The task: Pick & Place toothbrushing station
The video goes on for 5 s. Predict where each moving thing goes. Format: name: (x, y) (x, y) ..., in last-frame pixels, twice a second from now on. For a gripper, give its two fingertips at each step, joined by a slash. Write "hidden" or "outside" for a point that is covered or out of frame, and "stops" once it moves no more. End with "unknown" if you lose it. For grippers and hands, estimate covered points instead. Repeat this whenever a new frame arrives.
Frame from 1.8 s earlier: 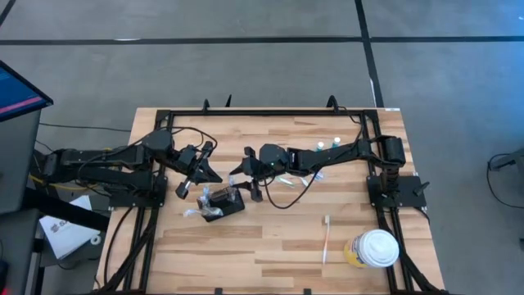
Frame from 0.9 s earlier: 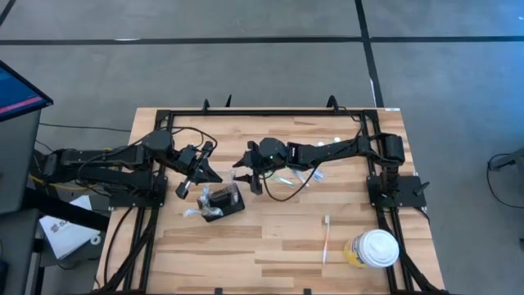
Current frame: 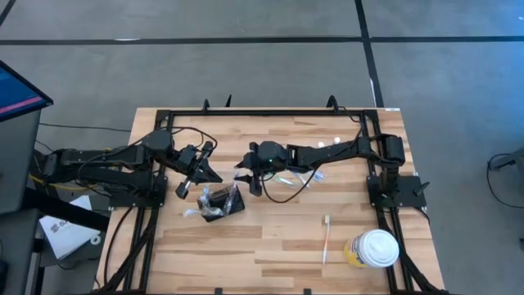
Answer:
robot's right gripper: (234, 178)/(235, 168) (237, 175)/(237, 171) (235, 175)/(235, 175) (234, 170)/(234, 170) (230, 178)/(230, 178) (228, 181)/(228, 181) (226, 189)/(226, 189) (222, 193)/(222, 193) (224, 196)/(221, 190) (225, 201)/(220, 188) (240, 205)/(234, 193)

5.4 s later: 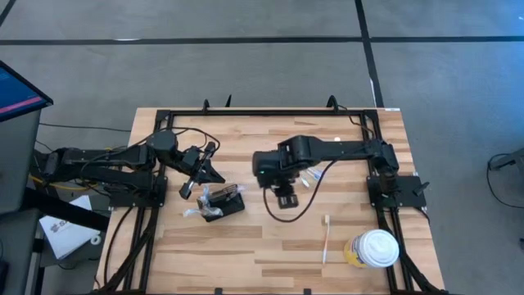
green toothbrush in clear wrapper: hidden (273, 175) (273, 175) (273, 175) (273, 175) (273, 175) (273, 176) (273, 176) (268, 173) (258, 160) (246, 157)
robot's right gripper: (278, 193)/(276, 184) (289, 195)/(288, 187) (293, 198)/(292, 191) (289, 191)/(289, 185) (288, 185)/(289, 179) (286, 184)/(288, 179) (287, 184)/(288, 179) (289, 184)/(289, 182) (284, 179)/(284, 179) (276, 168)/(276, 168) (264, 166)/(264, 166)

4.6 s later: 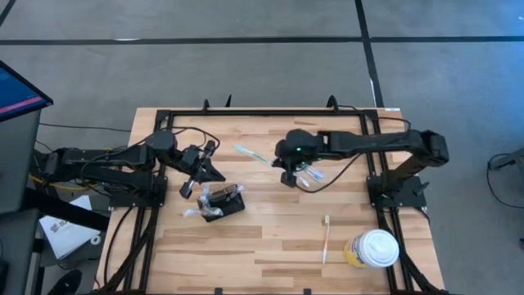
green toothbrush in clear wrapper: (256, 157) (244, 157) (241, 153) (240, 153) (239, 153) (239, 153) (238, 152) (236, 152) (233, 152) stops
robot's left gripper: (225, 180)/(225, 180) (228, 169)/(228, 170) (229, 161)/(229, 161) (239, 162)/(239, 164) (244, 157)/(243, 163) (248, 154)/(246, 163) (247, 151)/(245, 159) (254, 153)/(253, 161) (253, 153)/(252, 160) (253, 157)/(253, 158) (248, 160)/(248, 161)
robot's right gripper: (273, 165)/(273, 165) (261, 166)/(261, 166) (254, 163)/(254, 163) (251, 162)/(251, 162) (251, 162)/(251, 162) (251, 162)/(251, 162) (251, 161)/(251, 161) (245, 160)/(245, 160) stops

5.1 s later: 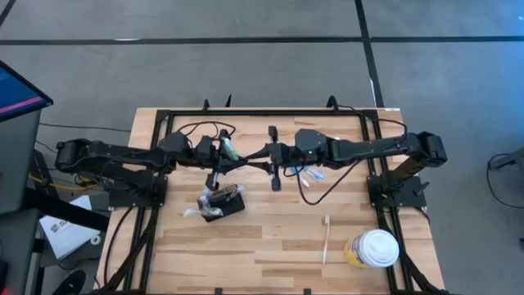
green toothbrush in clear wrapper: (231, 152) (232, 155) (232, 155) (231, 155) (231, 156) (232, 159) (233, 166) (232, 175) (231, 190) (229, 202) (227, 201)
robot's left gripper: (248, 161)/(248, 162) (247, 165)/(247, 166) (246, 165)/(246, 166) (246, 165)/(246, 166) (246, 166)/(246, 166) (246, 166)/(246, 166) (234, 165)/(232, 171) (223, 167)/(221, 173) stops
robot's right gripper: (245, 164)/(245, 160) (241, 161)/(241, 157) (239, 158)/(239, 153) (228, 161)/(229, 146) (222, 158)/(222, 150) (223, 156)/(223, 155) (223, 162)/(223, 162) (222, 173)/(222, 173) (220, 195)/(220, 195) (219, 201)/(219, 201) (220, 201)/(220, 201)

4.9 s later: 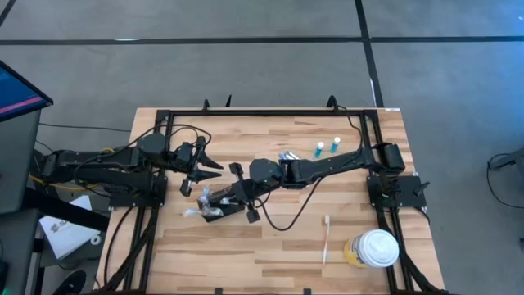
robot's right gripper: (220, 202)/(220, 202) (218, 197)/(218, 197) (220, 198)/(220, 198) (222, 195)/(222, 195) (227, 195)/(226, 195) (228, 197)/(228, 195) (229, 197)/(227, 191) (232, 194)/(229, 185) (260, 188)/(259, 181) (289, 188)/(289, 183) (306, 186)/(307, 181)

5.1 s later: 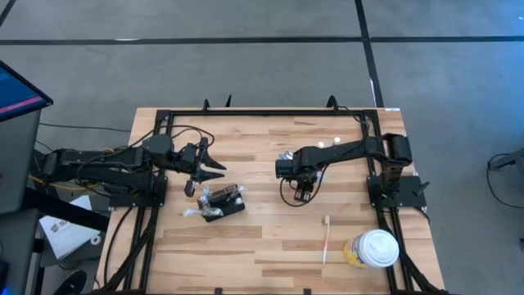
blue toothbrush in clear wrapper: (294, 170) (294, 170) (296, 170) (296, 170) (297, 171) (298, 172) (296, 172) (284, 170) (269, 168) (268, 165) (268, 163)
robot's left gripper: (226, 170)/(225, 175) (226, 169)/(225, 175) (226, 169)/(225, 175) (226, 169)/(225, 175) (226, 169)/(225, 175) (226, 169)/(225, 175) (226, 169)/(225, 175) (227, 165)/(226, 170) (227, 158)/(227, 163) (241, 149)/(240, 153) (257, 157)/(256, 159)
robot's right gripper: (307, 187)/(308, 182) (303, 183)/(305, 178) (302, 182)/(304, 177) (304, 180)/(305, 175) (304, 176)/(305, 171) (307, 178)/(308, 175) (306, 176)/(306, 176) (297, 174)/(297, 174) (285, 170)/(285, 170) (287, 164)/(287, 164) (288, 162)/(288, 162)

